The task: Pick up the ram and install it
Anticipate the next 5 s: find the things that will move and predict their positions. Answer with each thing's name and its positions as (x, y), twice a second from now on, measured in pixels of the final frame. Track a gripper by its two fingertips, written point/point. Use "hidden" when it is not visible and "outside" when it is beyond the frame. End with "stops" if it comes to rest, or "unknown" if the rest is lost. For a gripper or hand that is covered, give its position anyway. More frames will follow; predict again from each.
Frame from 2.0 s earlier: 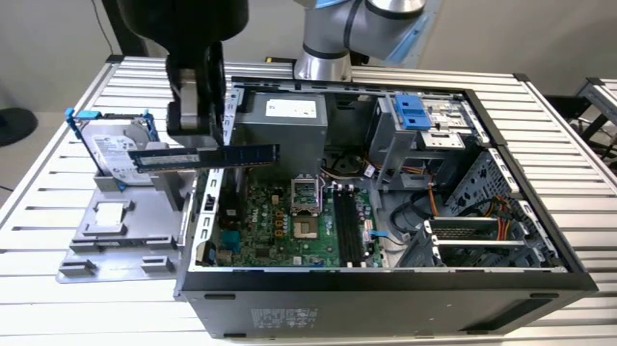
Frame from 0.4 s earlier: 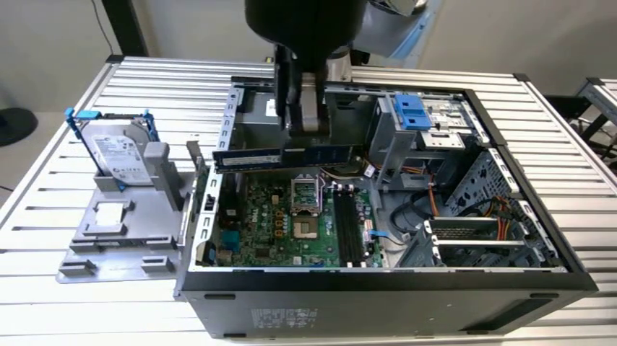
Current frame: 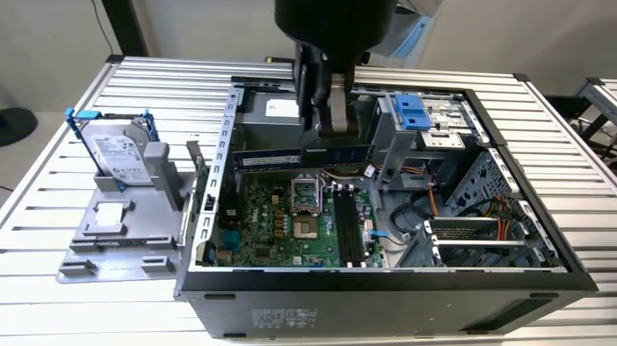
blue RAM stick: (303, 158) (326, 158) (349, 158) (372, 159) (394, 159) (405, 158) (410, 157) (406, 150) (402, 143) (397, 136) (394, 132)
gripper: (308, 157)/(308, 157) (330, 157)/(330, 157) (354, 157)/(354, 157) (376, 158)/(376, 158) (399, 158)/(399, 158) (418, 158)/(418, 158) (417, 156)/(417, 156) (413, 149)/(413, 149) (408, 143)/(408, 143) (402, 136)/(402, 136) (399, 131)/(399, 131)

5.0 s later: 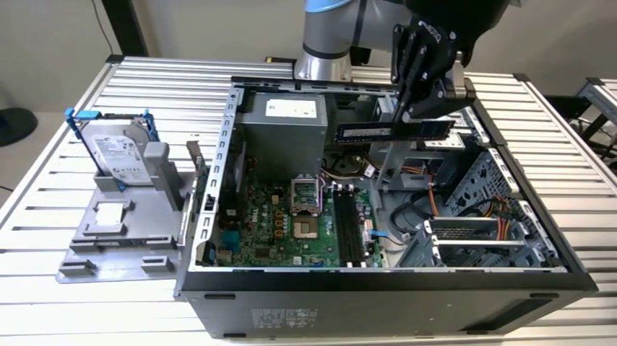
blue RAM stick: (394, 132) (393, 132) (391, 130) (389, 124) (387, 121) (385, 119) stops
gripper: (399, 131)/(399, 131) (398, 130)/(398, 130) (395, 130)/(395, 130) (392, 125)/(392, 125) (389, 118)/(389, 118) stops

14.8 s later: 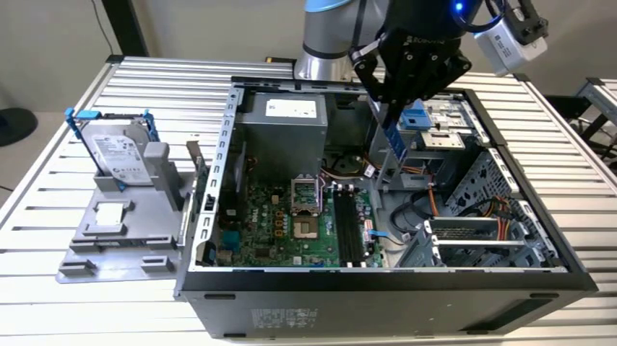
blue RAM stick: (387, 124) (385, 128) (384, 133) (382, 137) (381, 142) (380, 145) (379, 149) (377, 153) (376, 157) (375, 161) (374, 165)
gripper: (386, 122)/(386, 122) (386, 126)/(386, 126) (384, 131)/(384, 131) (383, 135)/(383, 135) (382, 140)/(382, 140) (381, 144)/(381, 144) (379, 148)/(379, 148) (378, 152)/(378, 152) (376, 156)/(376, 156) (375, 160)/(375, 160) (375, 163)/(375, 163)

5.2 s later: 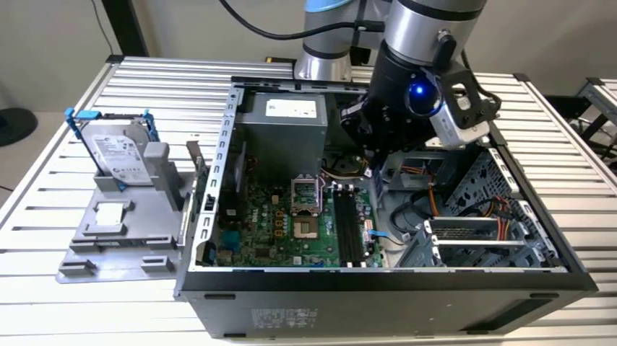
blue RAM stick: (374, 166) (373, 169) (373, 172) (372, 176) (370, 180) (368, 185) (367, 188) (366, 193) (365, 198) (363, 202) (363, 204)
gripper: (375, 164)/(375, 164) (374, 167)/(374, 167) (373, 169)/(373, 169) (372, 173)/(372, 173) (371, 177)/(371, 177) (369, 181)/(369, 181) (368, 185)/(368, 185) (368, 191)/(368, 191) (367, 197)/(367, 197) (366, 201)/(366, 201) (365, 206)/(365, 206)

